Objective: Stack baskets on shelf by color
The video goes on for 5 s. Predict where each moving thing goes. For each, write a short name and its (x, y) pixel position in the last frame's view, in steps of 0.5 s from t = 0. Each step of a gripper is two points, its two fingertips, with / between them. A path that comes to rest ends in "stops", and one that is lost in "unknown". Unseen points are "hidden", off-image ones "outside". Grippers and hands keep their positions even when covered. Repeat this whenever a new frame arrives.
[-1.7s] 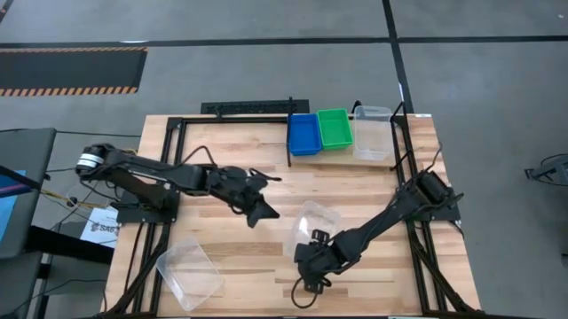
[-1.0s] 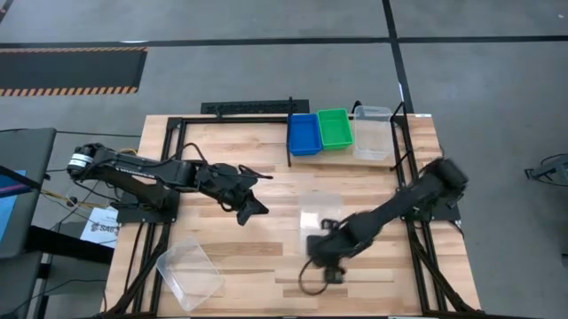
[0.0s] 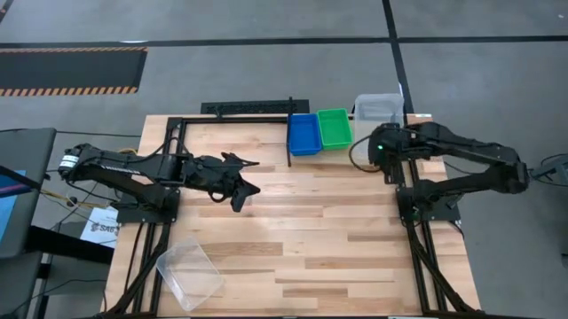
robot's right gripper: (381, 156)/(381, 155) (377, 151)/(377, 150) (378, 152)/(378, 151) (377, 150)/(377, 149) (376, 149)/(376, 146) (375, 150)/(375, 144) (375, 149)/(375, 139) (371, 91)/(377, 88) (366, 96)/(368, 95) (372, 92)/(372, 91) (371, 80)/(372, 80)

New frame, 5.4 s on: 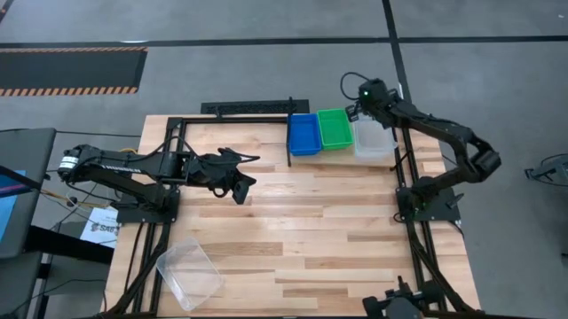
clear plastic basket: (189, 274) (189, 274) (188, 274) (194, 272) (245, 243) (294, 214) (295, 213) (297, 208) (300, 204) (320, 180) (351, 144)
robot's left gripper: (255, 180)/(255, 180) (244, 202)/(244, 202) (202, 256)/(202, 256) (196, 261)/(196, 261) (259, 218)/(259, 218) (291, 207)/(291, 207) (246, 164)/(246, 166) (222, 164)/(227, 172) (220, 165)/(226, 173) stops
robot's right gripper: (366, 100)/(366, 100) (363, 76)/(364, 76) (363, 105)/(364, 104) (357, 117)/(358, 116) (353, 125)/(353, 124) (345, 139)/(345, 138) (320, 213)/(315, 199) (318, 236)/(310, 223) (319, 228)/(315, 223) (318, 231)/(318, 231) (363, 147)/(363, 147)

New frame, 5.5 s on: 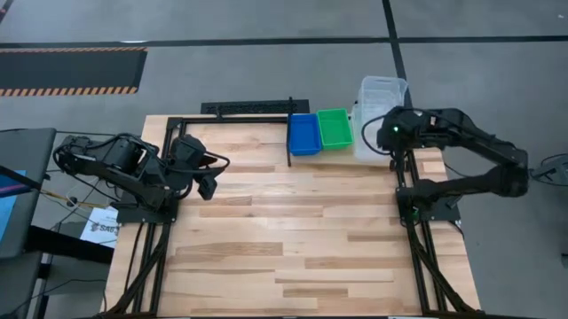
clear plastic basket: (382, 108) (380, 111) (380, 114) (378, 117) (378, 117) (379, 118) (379, 119) (378, 120) (379, 120) (377, 121) (375, 126)

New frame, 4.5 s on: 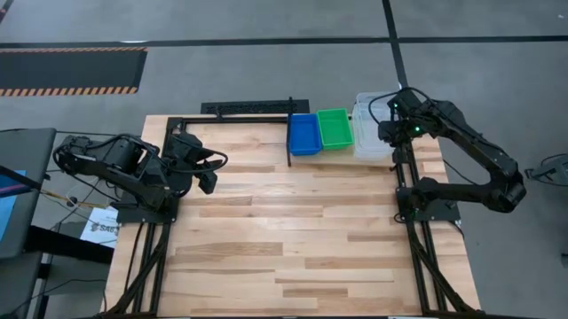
robot's left gripper: (213, 153)/(220, 160) (213, 153)/(220, 160) (214, 148)/(222, 154) (220, 150)/(227, 158) (205, 143)/(209, 152) (207, 175)/(207, 182) (219, 188)/(219, 195) stops
robot's right gripper: (386, 142)/(386, 138) (385, 145)/(385, 135) (382, 134)/(386, 122) (377, 116)/(382, 106) (375, 154)/(375, 142) (377, 180)/(373, 168) (359, 194)/(356, 183) (357, 199)/(354, 189) stops

